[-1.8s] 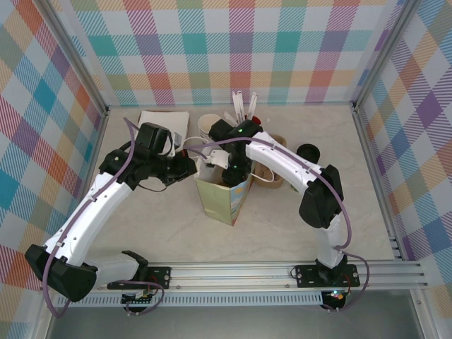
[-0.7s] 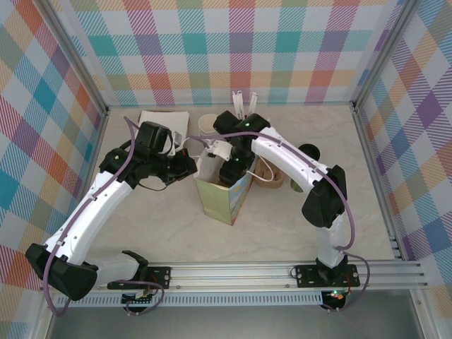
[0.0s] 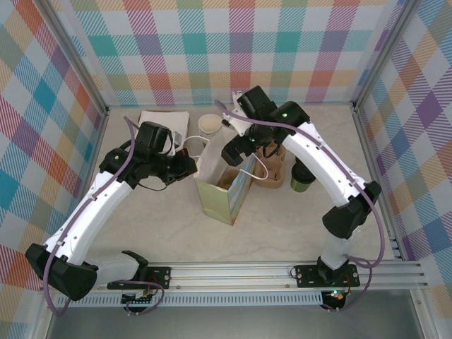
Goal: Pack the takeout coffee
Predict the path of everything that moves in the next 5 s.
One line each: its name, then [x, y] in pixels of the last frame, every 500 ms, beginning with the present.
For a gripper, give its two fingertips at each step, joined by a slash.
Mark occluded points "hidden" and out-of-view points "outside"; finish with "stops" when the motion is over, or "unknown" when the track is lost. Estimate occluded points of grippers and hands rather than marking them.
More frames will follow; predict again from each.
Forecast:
printed paper bag: [225, 177] [225, 177] [225, 177] [225, 177] [225, 177] [225, 177] [225, 177] [225, 177] [218, 178] [210, 178] [208, 177]
brown pulp cup carrier: [226, 191] [226, 191] [226, 191] [226, 191] [226, 191] [226, 191] [226, 191] [226, 191] [220, 191] [214, 191] [211, 190]
robot's left gripper: [196, 169]/[196, 169] [192, 169]/[199, 166] [181, 158]/[194, 153] [176, 134]/[192, 131] [183, 119]/[199, 118] [198, 123]/[213, 123] [213, 132]/[225, 133] [218, 135]/[219, 136] [207, 137]/[207, 137] [184, 137]/[199, 136] [189, 121]/[207, 136]
robot's right gripper: [229, 156]/[248, 138] [245, 131]/[271, 122] [274, 132]/[300, 135] [280, 138]/[307, 142] [280, 141]/[307, 145] [281, 145]/[308, 150] [281, 149]/[308, 153] [282, 150]/[309, 154] [284, 151]/[311, 155] [284, 153]/[312, 157] [283, 155]/[311, 159]

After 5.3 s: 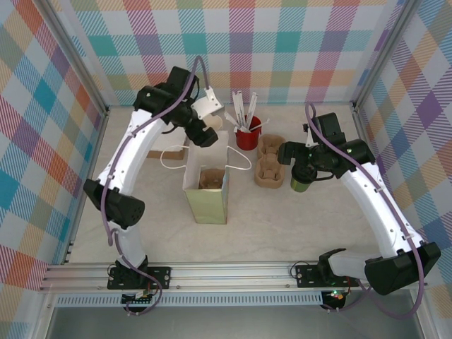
printed paper bag: [208, 177] [208, 177] [211, 179] [224, 176] [235, 172] [233, 176] stops
brown pulp cup carrier: [211, 190] [211, 190] [215, 192] hidden hidden [234, 188] stops
robot's left gripper: [200, 118]/[212, 138] [210, 128]/[215, 138] [215, 135]/[215, 135] [215, 135]/[215, 135] [212, 139]/[212, 139] [197, 132]/[213, 136] [177, 130]/[199, 134] [170, 144]/[193, 148] [168, 147]/[192, 151] stops
robot's right gripper: [283, 155]/[310, 159] [284, 158]/[311, 161] [288, 159]/[316, 163] [298, 169]/[326, 174] [298, 172]/[325, 177] [297, 175]/[323, 181] [296, 179]/[323, 185] [293, 184]/[320, 189] [290, 182]/[316, 186] [290, 175]/[315, 178] [289, 173]/[313, 176]

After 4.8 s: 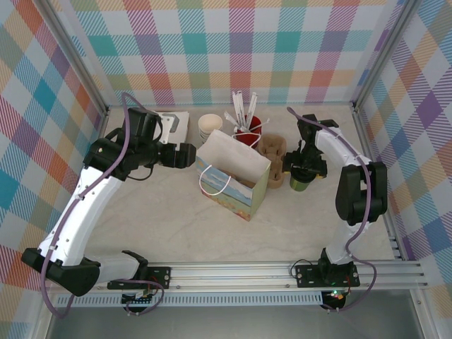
green lidded coffee cup: [302, 177] [302, 177] [305, 172] [308, 166] [298, 159] [271, 153] [245, 148] [241, 158] [240, 161] [241, 162] [243, 163]
robot's left gripper: [168, 149]/[192, 153] [167, 149]/[191, 153] [167, 148]/[191, 152] [181, 146]/[204, 145] [191, 149]/[211, 146] [193, 151]/[211, 147] [194, 153]/[210, 149] [195, 155]/[208, 151] stops
robot's right gripper: [289, 173]/[314, 176] [290, 173]/[313, 176] [291, 174]/[313, 177] [297, 169]/[320, 172] [295, 149]/[319, 152] [265, 138]/[289, 138] [234, 144]/[257, 142] [229, 156]/[252, 153] [225, 161]/[248, 158] [228, 160]/[251, 155] [230, 163]/[253, 157]

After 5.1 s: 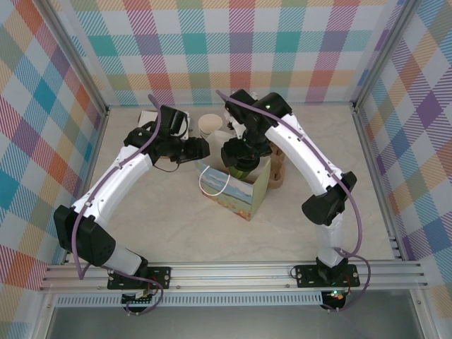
green lidded coffee cup: [243, 163] [241, 171] [239, 178] [239, 181] [239, 182] [240, 184] [241, 185] [241, 186] [241, 186] hidden hidden
robot's right gripper: [231, 164]/[253, 158] [231, 170]/[253, 163] [224, 182]/[245, 173] [227, 181]/[247, 170] [229, 182]/[249, 170] [232, 186]/[250, 174] [234, 190]/[252, 178] [234, 191]/[253, 179] stops

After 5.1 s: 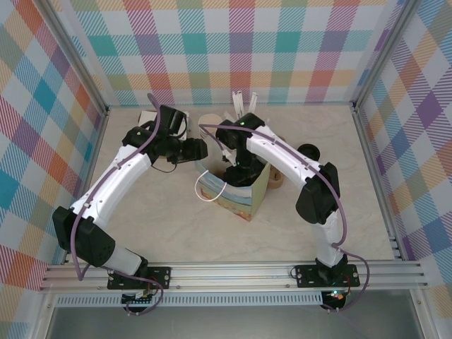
robot's right gripper: [237, 193]/[255, 182] [237, 196]/[255, 185] [236, 196]/[254, 185] [236, 194]/[254, 183] [237, 193]/[255, 182] [236, 190]/[255, 178] stops

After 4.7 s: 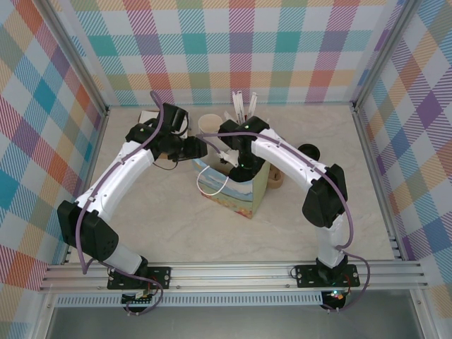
robot's right gripper: [241, 190]/[255, 174] [240, 191]/[254, 176] [239, 192]/[253, 177] [239, 192]/[252, 177] [236, 191]/[250, 176] [236, 190]/[249, 175] [236, 192]/[249, 177] [235, 193]/[248, 178] [235, 195]/[248, 181] stops

